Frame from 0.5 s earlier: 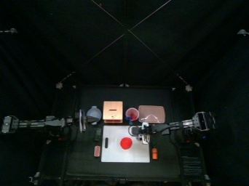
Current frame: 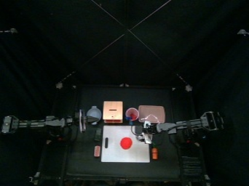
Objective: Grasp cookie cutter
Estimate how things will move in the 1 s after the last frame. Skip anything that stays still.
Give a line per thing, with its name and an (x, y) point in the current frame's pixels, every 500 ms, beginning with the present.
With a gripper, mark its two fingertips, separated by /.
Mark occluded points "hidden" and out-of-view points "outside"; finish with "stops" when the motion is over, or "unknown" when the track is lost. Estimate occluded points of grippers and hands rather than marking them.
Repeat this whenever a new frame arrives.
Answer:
robot's right gripper: (139, 141)/(138, 132) (145, 137)/(144, 127) (147, 137)/(146, 127)

